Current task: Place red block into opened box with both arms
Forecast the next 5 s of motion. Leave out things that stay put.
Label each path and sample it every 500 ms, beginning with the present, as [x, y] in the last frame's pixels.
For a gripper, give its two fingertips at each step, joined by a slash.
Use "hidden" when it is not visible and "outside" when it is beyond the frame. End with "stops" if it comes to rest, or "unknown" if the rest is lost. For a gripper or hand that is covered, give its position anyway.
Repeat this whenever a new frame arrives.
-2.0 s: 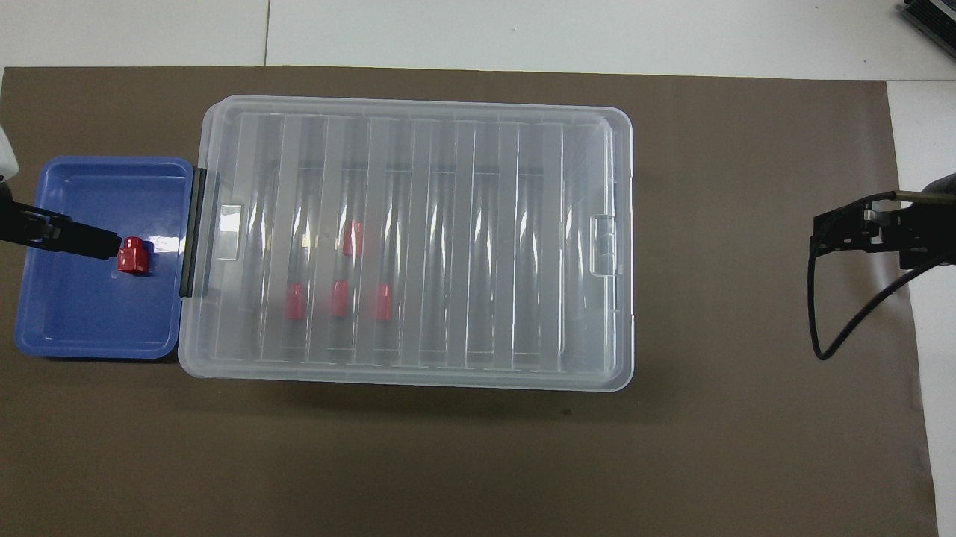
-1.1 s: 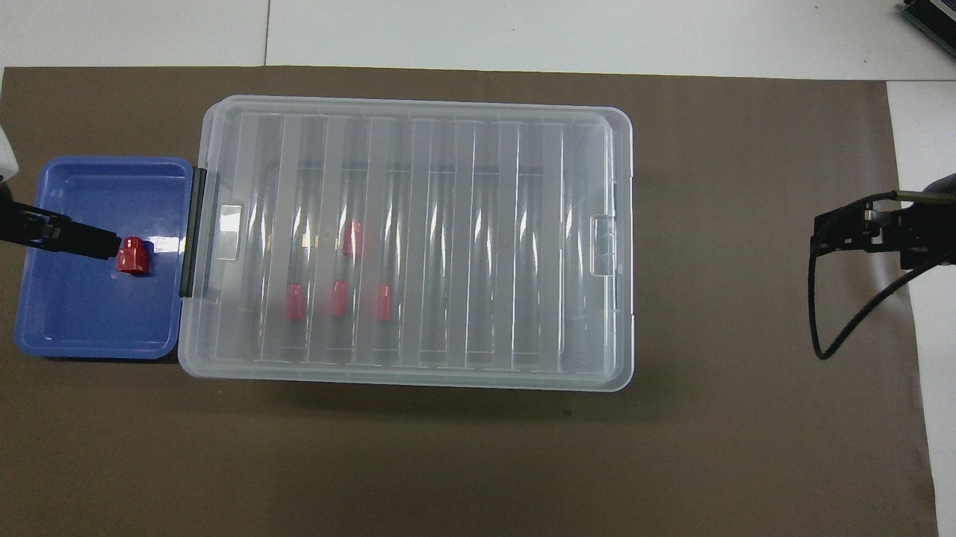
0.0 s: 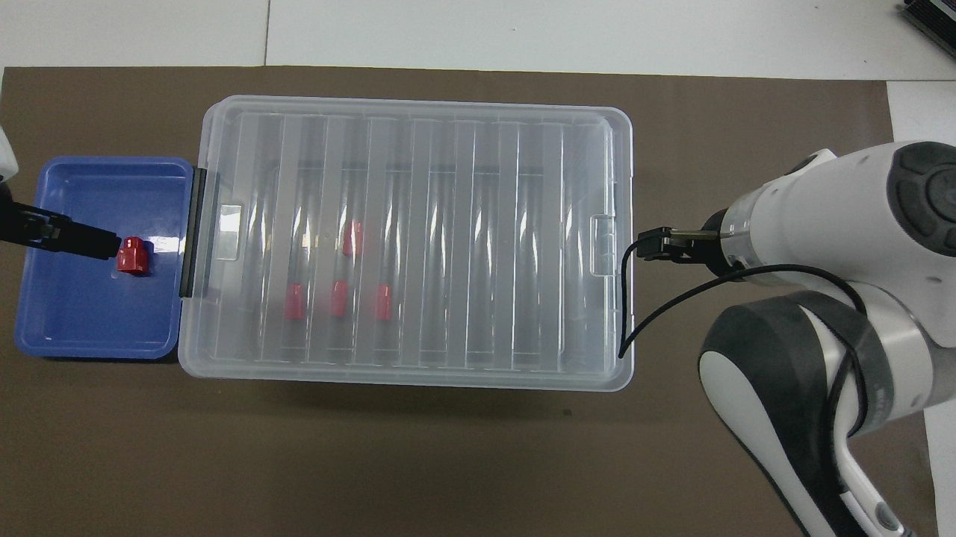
clear ribbed plastic lid: [412, 242] [412, 242] [412, 242] [412, 242] [413, 242] [430, 242] [444, 242] [443, 242] [444, 242] [457, 242] [489, 242]
robot's left gripper: [108, 244]/[25, 224] [103, 244]/[21, 225] [90, 230]/[8, 215] [86, 227]/[11, 220] [111, 245]/[45, 243] [115, 244]/[52, 247] [139, 245]/[83, 252] [146, 248]/[91, 256] [142, 249]/[88, 258] [139, 250]/[96, 257] [131, 252]/[111, 255]
robot's right gripper: [718, 258]/[652, 251] [696, 261]/[631, 255] [679, 273]/[616, 269] [676, 280]/[614, 277] [687, 278]/[626, 278] [713, 269]/[652, 272] [721, 267]/[660, 271] [710, 270]/[650, 274] [709, 271]/[649, 274] [720, 271]/[661, 273] [762, 263]/[704, 270]

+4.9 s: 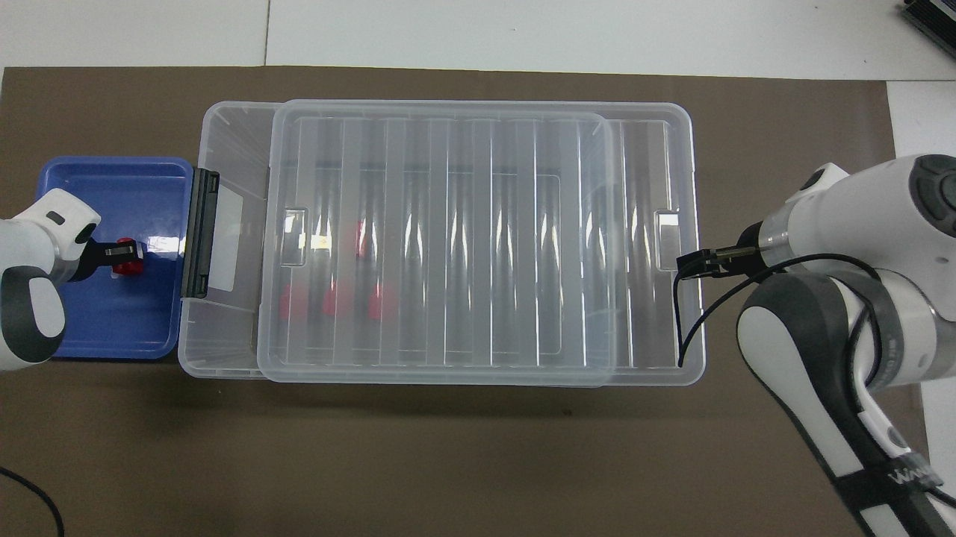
red block: [128, 257] [123, 253] [89, 225] [180, 201] [258, 200] [300, 214] [310, 226] stops
clear ribbed plastic lid: [481, 242] [513, 243] [560, 246] [571, 247] stops
robot's left gripper: [132, 252]/[108, 255] [132, 250]/[112, 253] [94, 212]/[70, 215] [192, 186]/[167, 193] [285, 186]/[263, 192] [304, 203]/[283, 206] [317, 220]/[297, 221] [322, 224]/[303, 226] [325, 223]/[297, 225] [330, 221]/[282, 225] [306, 211]/[247, 217]
robot's right gripper: [753, 265]/[694, 270] [793, 262]/[735, 273] [822, 265]/[767, 281] [826, 267]/[772, 285] [834, 272]/[777, 290] [850, 295]/[780, 299] [894, 276]/[811, 273] [923, 244]/[836, 240] [913, 248]/[827, 243] [906, 254]/[821, 249] [906, 254]/[821, 250]

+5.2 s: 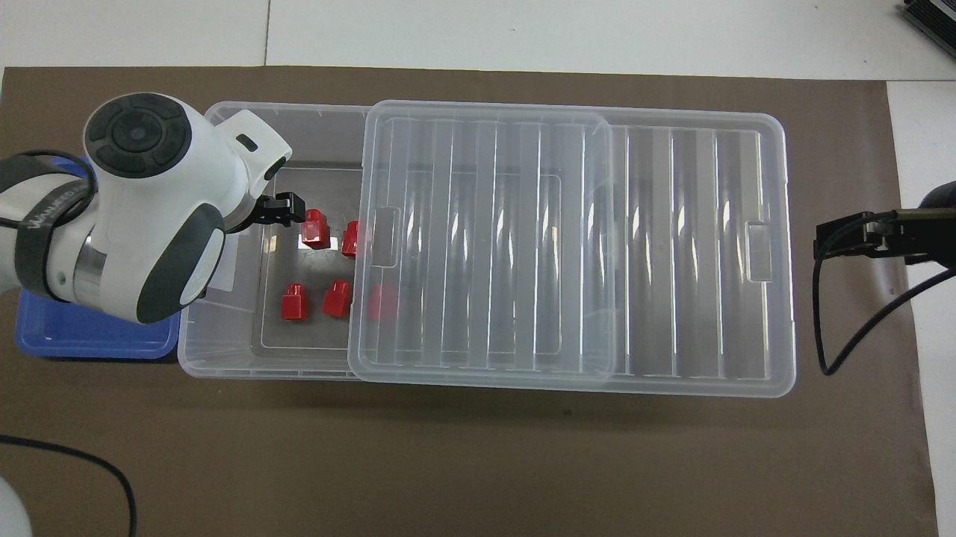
clear ribbed plastic lid: [572, 248] [572, 248] [572, 248] [572, 248] [572, 248] [572, 248] [521, 245] [466, 243] [435, 243] [421, 242] [413, 242]
robot's left gripper: [284, 216]/[217, 219] [168, 214]/[83, 200] [159, 248]/[75, 222] [124, 252]/[33, 225] [139, 243]/[53, 218] [150, 234]/[68, 210] [158, 233]/[79, 209] stops
robot's right gripper: [907, 254]/[821, 250] [904, 253]/[822, 249] [868, 236]/[854, 235] [833, 218]/[833, 217] [805, 196]/[804, 196] [789, 195]/[788, 195] [742, 197]/[741, 197] [687, 205]/[686, 205] [659, 212]/[658, 212] [645, 216]/[644, 216] [640, 217]/[639, 218]

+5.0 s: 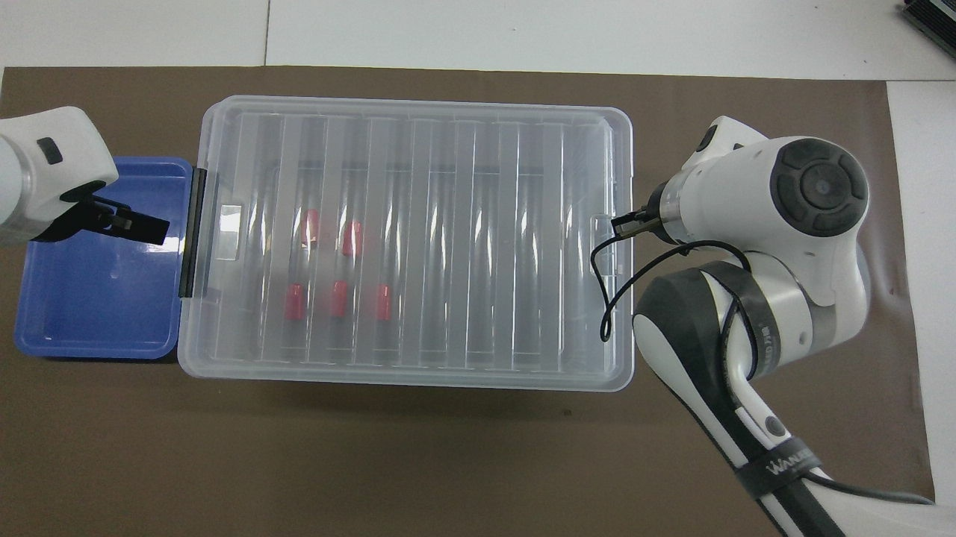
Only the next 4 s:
robot's left gripper: [153, 227]/[73, 205] [104, 226]/[16, 203] [36, 245]/outside [49, 248]/outside [52, 251]/outside [53, 253]/outside [53, 253]/outside [52, 251]/outside [62, 243]/outside
robot's right gripper: [640, 217]/[639, 218] [663, 220]/[662, 220] [731, 225]/[728, 225] [842, 232]/[781, 224] [917, 244]/[830, 231] [919, 276]/[831, 263] [908, 273]/[823, 259] stops

